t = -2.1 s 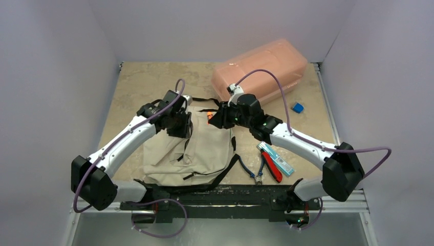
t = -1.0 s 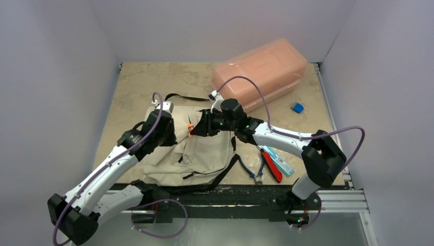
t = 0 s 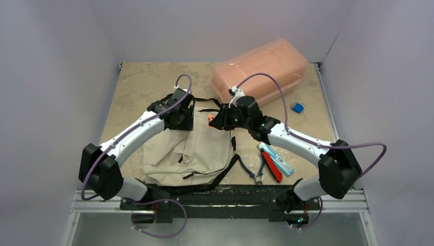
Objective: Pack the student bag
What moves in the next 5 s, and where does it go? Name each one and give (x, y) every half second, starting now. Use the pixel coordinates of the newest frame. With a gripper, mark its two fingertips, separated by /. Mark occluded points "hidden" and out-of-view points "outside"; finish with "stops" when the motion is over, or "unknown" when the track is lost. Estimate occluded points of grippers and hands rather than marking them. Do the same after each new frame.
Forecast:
small orange item: (210, 120) (210, 121) (209, 122) (205, 125) (186, 132) (185, 142) stops
small blue block: (298, 108) (298, 108) (298, 108) (298, 108) (298, 108) (298, 108) hidden (298, 108) (297, 110) (279, 114) hidden
robot's left gripper: (181, 128)/(190, 128) (174, 126)/(186, 127) (180, 128)/(194, 129) (184, 128)/(184, 128) stops
robot's right gripper: (210, 123)/(214, 123) (209, 125)/(213, 125) (209, 124)/(213, 124) (206, 127)/(210, 127) (186, 135)/(189, 135) (191, 129)/(202, 125) (278, 117)/(291, 128) (291, 99)/(304, 110) (297, 103)/(304, 109) (285, 108)/(294, 114) (204, 130)/(212, 127)

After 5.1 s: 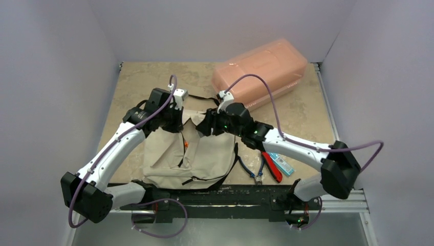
light blue pen pack: (275, 159) (275, 159) (275, 159) (275, 159) (275, 159) (275, 159) (275, 159) (275, 151) (275, 133) stops
robot's right gripper: (197, 127)/(206, 124) (181, 126)/(189, 124) (182, 129)/(194, 126) (183, 136)/(188, 135) (197, 129)/(206, 127) (263, 140)/(275, 154) (272, 147)/(280, 165) (273, 141)/(281, 159) (276, 118)/(287, 133) (278, 124)/(287, 136) (281, 128)/(286, 135)

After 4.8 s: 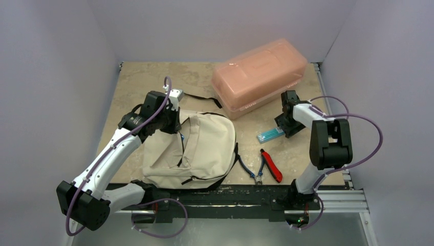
light blue pen pack: (275, 133) (276, 135) (248, 128) (219, 120) (193, 117) (183, 129) (183, 133) stops
robot's right gripper: (280, 126)/(287, 136) (283, 129)/(286, 134) (269, 118)/(274, 122) (213, 107)/(218, 108) (193, 109)/(198, 112) (178, 132)/(182, 131) (178, 135)/(182, 134) (175, 143)/(185, 139) (192, 132)/(202, 129) (193, 122)/(195, 122) (189, 124)/(193, 123)

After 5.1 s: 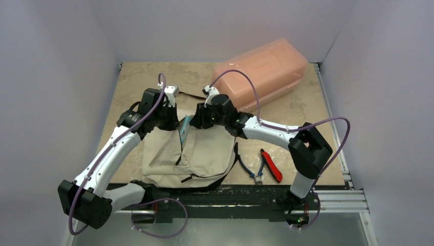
robot's left gripper: (180, 124)/(180, 124) (180, 124)/(180, 124) (180, 124)/(180, 124) (181, 124)/(181, 124) (182, 124)/(182, 124) (183, 125)/(183, 125) (176, 125)/(187, 125) (149, 128)/(165, 126) stops
robot's right gripper: (190, 123)/(193, 122) (189, 121)/(196, 119) (188, 118)/(192, 116) (179, 119)/(182, 119) (187, 123)/(195, 120) (180, 129)/(181, 128) (198, 131)/(207, 125) (184, 172)/(181, 152) (181, 163)/(177, 154) (186, 169)/(180, 157) (180, 162)/(180, 161)

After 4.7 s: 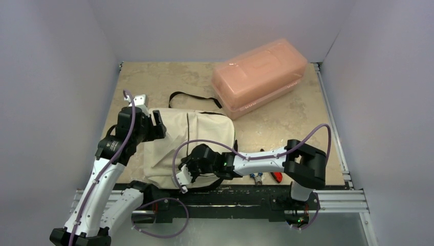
robot's left gripper: (150, 130)/(165, 128) (152, 130)/(166, 128) (167, 149)/(178, 145) (165, 150)/(175, 145) (165, 150)/(175, 145) (165, 150)/(175, 145) (165, 150)/(175, 145) (169, 151)/(173, 149) (172, 152)/(179, 147) (191, 150)/(197, 149) (192, 146)/(196, 145)
robot's right gripper: (183, 164)/(182, 161) (180, 162)/(180, 161) (185, 152)/(186, 144) (182, 158)/(183, 146) (182, 157)/(182, 150) (181, 154)/(181, 152) (180, 152)/(181, 149) (183, 145)/(183, 145) (183, 130)/(183, 130) stops

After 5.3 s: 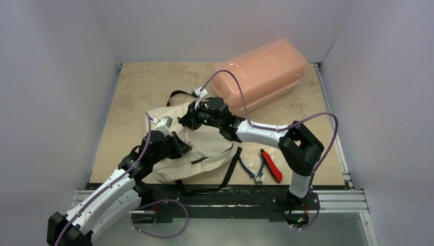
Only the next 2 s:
robot's left gripper: (191, 148)/(191, 148) (187, 149)/(187, 149) (181, 156)/(187, 155) (170, 135)/(184, 135) (126, 109)/(143, 110)
robot's right gripper: (179, 120)/(179, 120) (171, 94)/(171, 94) (182, 90)/(192, 85) (215, 115)/(230, 107) (268, 83)/(293, 82)

